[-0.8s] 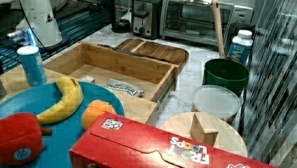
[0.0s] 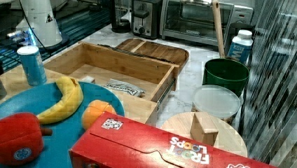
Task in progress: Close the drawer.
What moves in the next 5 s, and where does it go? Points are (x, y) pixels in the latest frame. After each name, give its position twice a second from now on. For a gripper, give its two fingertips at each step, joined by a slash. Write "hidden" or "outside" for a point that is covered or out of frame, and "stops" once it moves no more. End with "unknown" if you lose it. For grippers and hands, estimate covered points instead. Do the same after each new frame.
wooden drawer with black handle: (114, 76) (114, 76) (114, 76) (114, 76) (114, 76) (114, 76) (114, 76) (114, 76) (109, 81) (102, 87) (95, 93)
robot gripper: outside outside outside outside outside outside (148, 45)/(147, 44) (148, 48)/(147, 47) (142, 55)/(141, 54) (135, 63)/(134, 61) (128, 70)/(127, 69)

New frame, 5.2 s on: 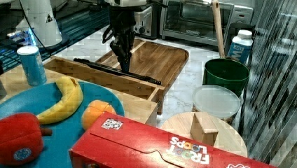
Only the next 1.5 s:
wooden drawer with black handle: (92, 95) (82, 105) (80, 107) (78, 109)
robot gripper: (126, 73)/(124, 72) (116, 83)/(114, 82) (115, 87)/(113, 85) (114, 90)/(112, 88)

